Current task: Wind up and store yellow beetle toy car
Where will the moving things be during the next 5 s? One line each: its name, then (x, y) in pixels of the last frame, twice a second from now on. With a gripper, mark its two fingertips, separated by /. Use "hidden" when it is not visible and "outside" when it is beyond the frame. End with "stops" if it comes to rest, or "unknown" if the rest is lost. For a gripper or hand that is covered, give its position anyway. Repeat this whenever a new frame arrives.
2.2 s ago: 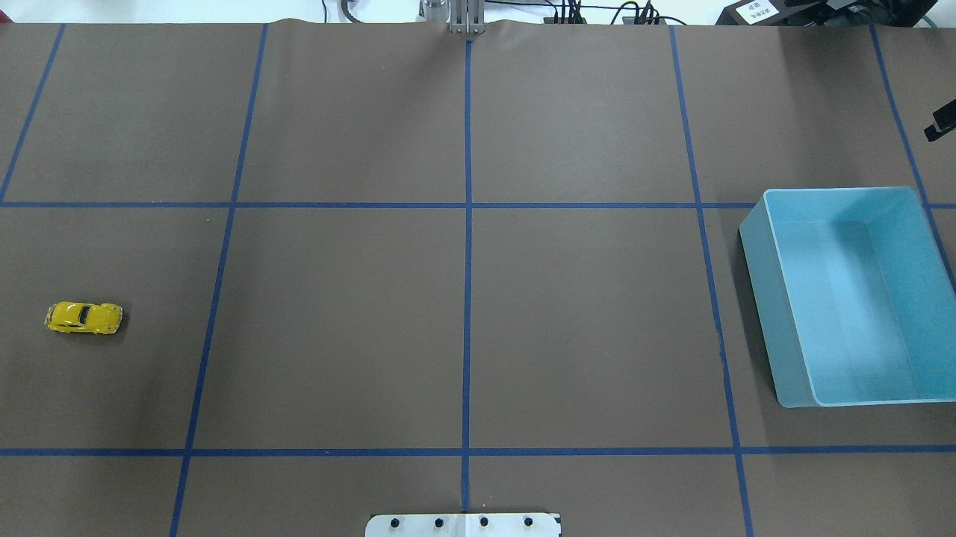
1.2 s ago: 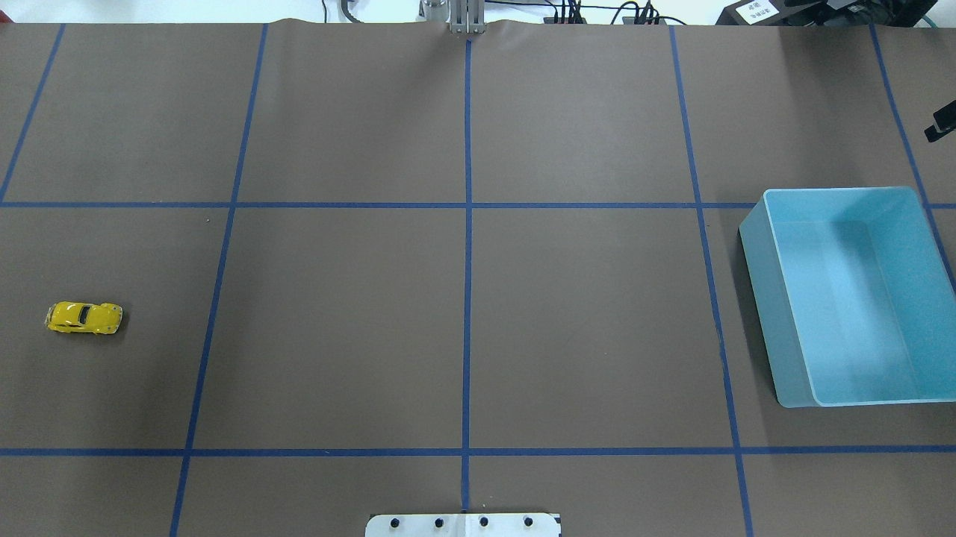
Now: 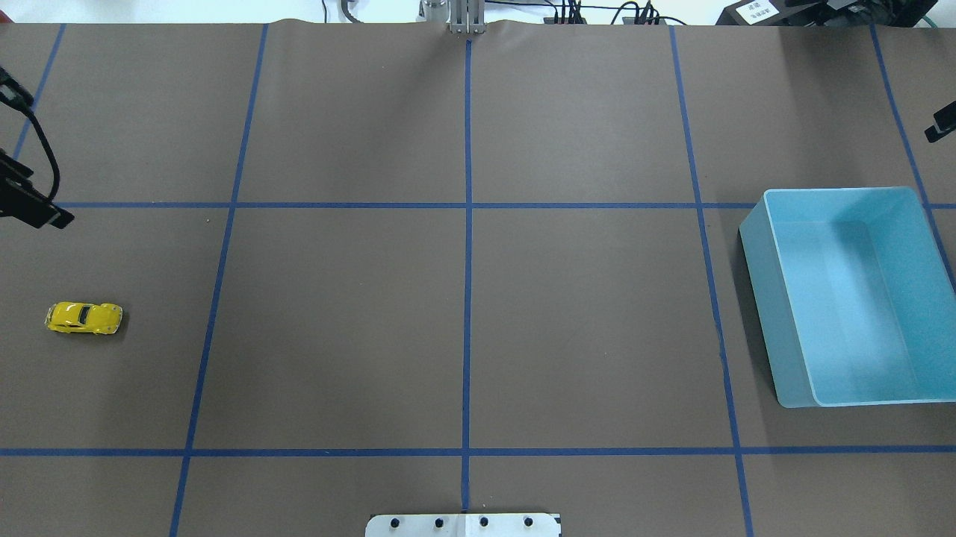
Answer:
robot's left gripper: (27, 179)/(65, 220) (103, 222)/(125, 273) (97, 240)/(108, 298) (83, 279)/(85, 339) (88, 295)/(81, 355) (89, 302)/(77, 360) (94, 312)/(81, 368) (102, 300)/(90, 355) (103, 297)/(92, 351) stops

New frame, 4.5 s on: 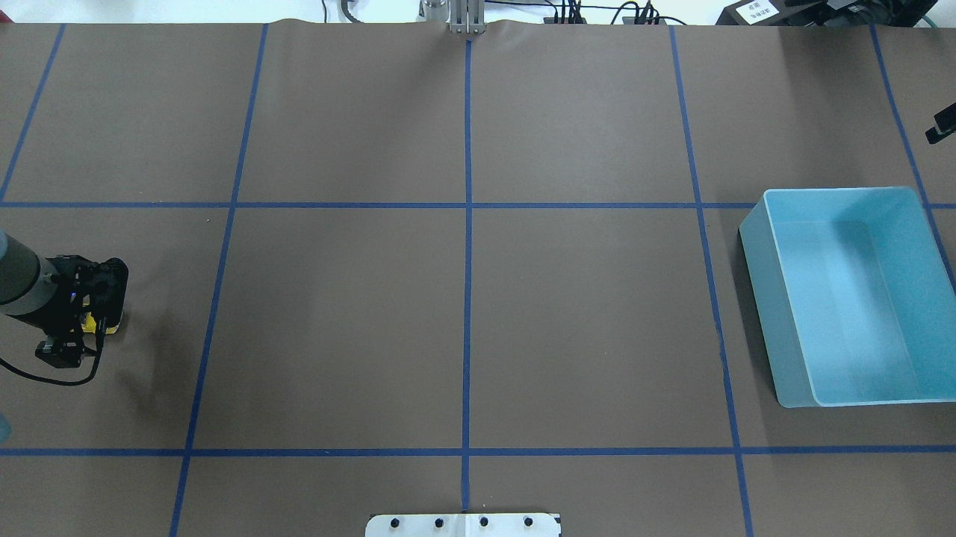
yellow beetle toy car: (84, 318) (84, 318) (84, 318) (84, 318) (84, 318) (83, 318) (80, 312) (75, 301) stops
robot's left gripper: (103, 296)/(92, 350) (100, 291)/(90, 345) (104, 289)/(94, 342) (109, 289)/(99, 342) (107, 293)/(97, 344) (107, 304)/(101, 337) (104, 309)/(102, 316) (96, 293)/(95, 300) (91, 290)/(89, 297) (99, 299)/(97, 306) (104, 297)/(103, 305)

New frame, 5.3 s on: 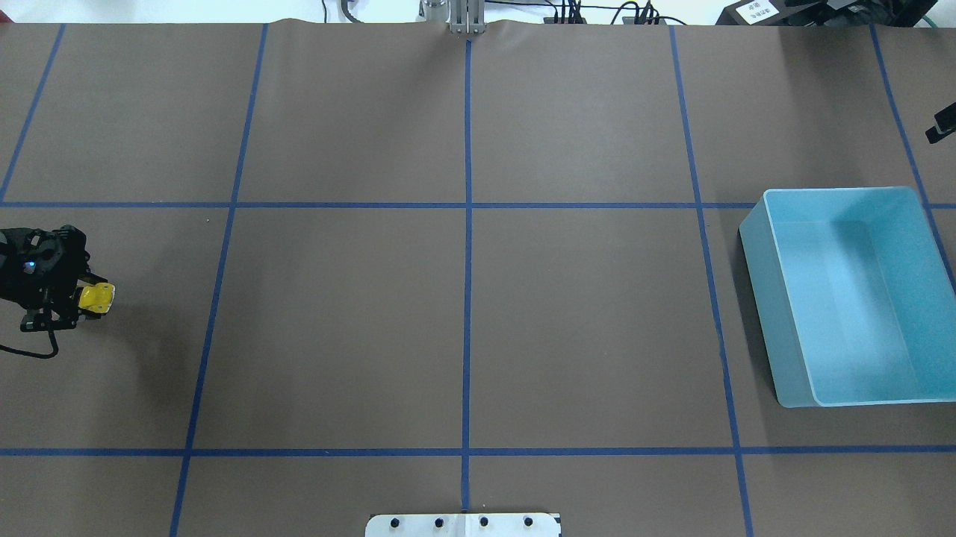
yellow beetle toy car: (78, 297) (75, 299) (73, 301) (70, 303) (70, 305) (70, 306) (68, 307) (63, 307) (56, 307) (48, 307) (41, 308)
robot's left gripper: (104, 296)/(102, 303) (102, 295)/(101, 302) (99, 298)/(98, 305) (96, 303)/(95, 309) (96, 305)/(94, 312) (95, 306)/(94, 313) (93, 307)/(92, 314) (86, 306)/(85, 313) (80, 307)/(79, 313) (72, 307)/(71, 314) (65, 308)/(64, 315)

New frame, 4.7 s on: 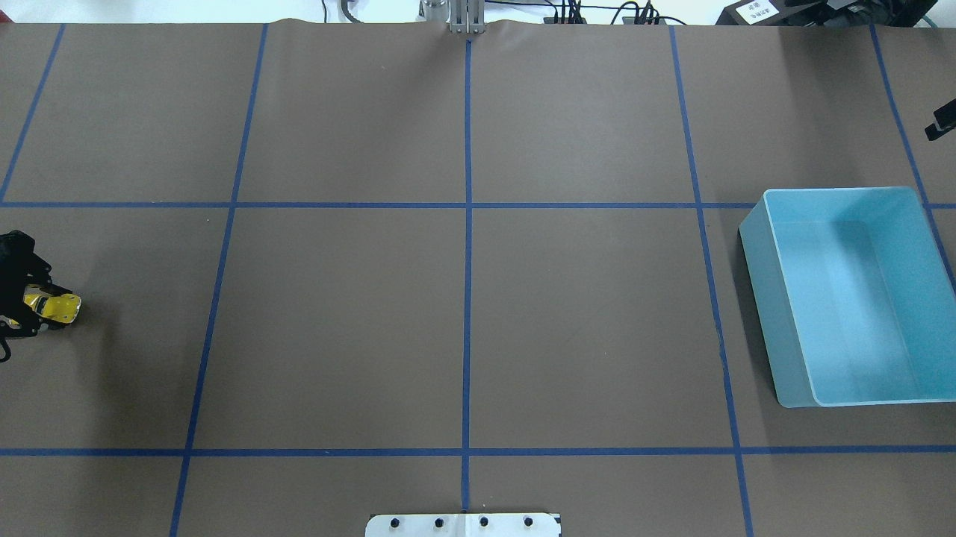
yellow beetle toy car: (45, 307) (37, 309) (27, 310) (17, 312) (25, 314) (34, 316) (86, 320) (231, 327) (345, 333) (375, 334) (379, 334)
robot's left gripper: (69, 308)/(68, 315) (62, 308)/(61, 315) (51, 311)/(49, 317) (38, 313)/(36, 320) (29, 314)/(27, 321) (27, 312)/(25, 322) (19, 291)/(5, 343) (15, 287)/(2, 339) (15, 280)/(7, 332) (25, 268)/(34, 314) (19, 251)/(54, 281)

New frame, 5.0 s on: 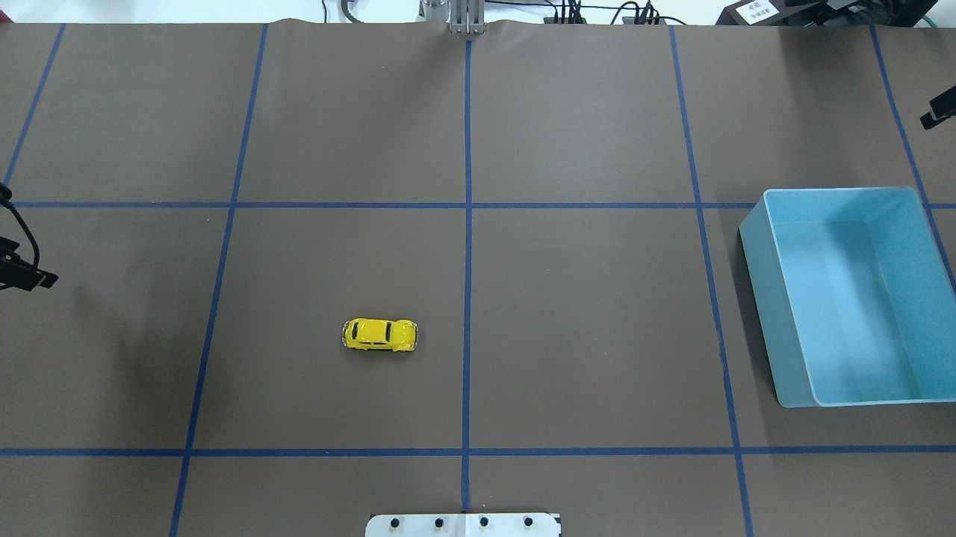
robot's left gripper: (19, 251)/(54, 281) outside/(46, 261) outside outside outside outside outside outside stops
robot's right gripper: (924, 111)/outside (889, 106)/(940, 91) (810, 108)/(858, 84) (701, 128)/(747, 101) (596, 171)/(637, 138) (518, 234)/(554, 188) (469, 323)/(498, 269) (430, 356)/(452, 297) (372, 343)/(391, 287) (371, 345)/(387, 291) (371, 344)/(382, 306)

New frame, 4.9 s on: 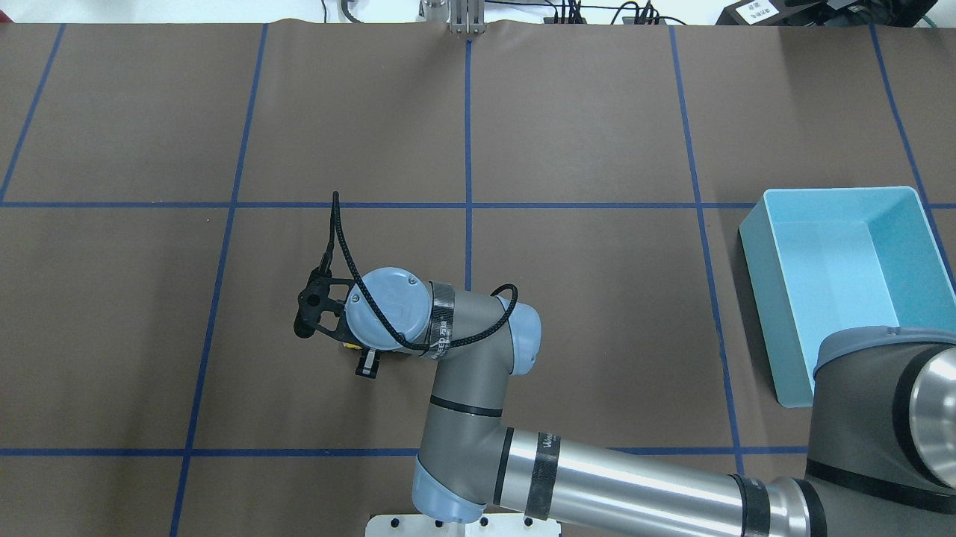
yellow beetle toy car: (379, 334) hidden hidden (597, 319) (758, 312) (855, 294) (882, 294) (857, 290) (836, 301) (828, 308) (828, 309)
robot's right gripper: (370, 346)/(383, 299) (375, 342)/(382, 316) (428, 344)/(436, 315) (591, 318)/(601, 288) (763, 316)/(770, 285) (865, 295)/(867, 268) (892, 294)/(891, 267) (866, 285)/(864, 261) (839, 299)/(837, 274) (863, 316)/(857, 264) outside

